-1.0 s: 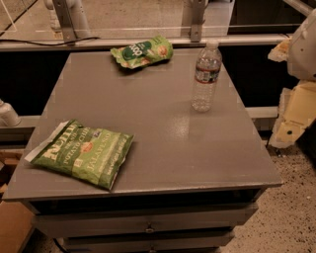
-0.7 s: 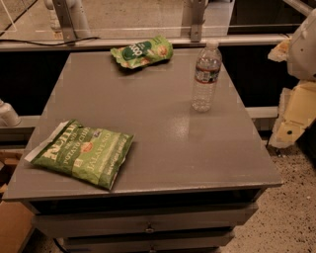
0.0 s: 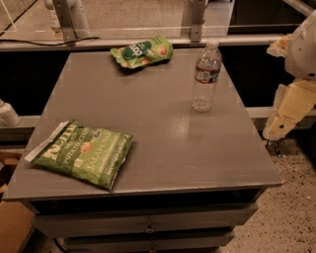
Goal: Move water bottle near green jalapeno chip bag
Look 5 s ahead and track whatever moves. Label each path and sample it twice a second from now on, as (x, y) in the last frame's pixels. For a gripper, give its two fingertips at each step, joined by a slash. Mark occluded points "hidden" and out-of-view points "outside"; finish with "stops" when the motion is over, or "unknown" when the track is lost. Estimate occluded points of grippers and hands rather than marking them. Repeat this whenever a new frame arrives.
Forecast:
white robot gripper with yellow fingers: (269, 136)/(268, 51) (259, 126)/(269, 50) (252, 115)/(270, 48) (243, 112)/(262, 58) (226, 112)/(246, 66) (210, 111)/(231, 70) (196, 108)/(219, 69) (190, 99)/(211, 69) (196, 86)/(205, 70) stops

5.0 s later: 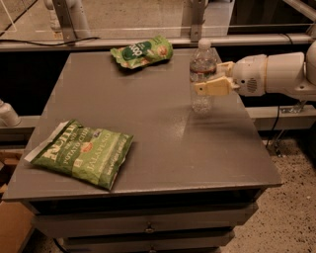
clear plastic water bottle: (203, 78) (197, 64) (189, 52) (180, 44) (170, 43) (165, 44) stops
white robot gripper with yellow fingers: (195, 88)/(204, 71) (188, 74)/(198, 59) (180, 61)/(190, 48) (171, 52)/(181, 41) (161, 49)/(170, 39) (156, 51)/(166, 40) (154, 51)/(163, 42) (153, 52)/(163, 41) (151, 53)/(163, 40) (153, 61)/(173, 41) (160, 66)/(187, 43)

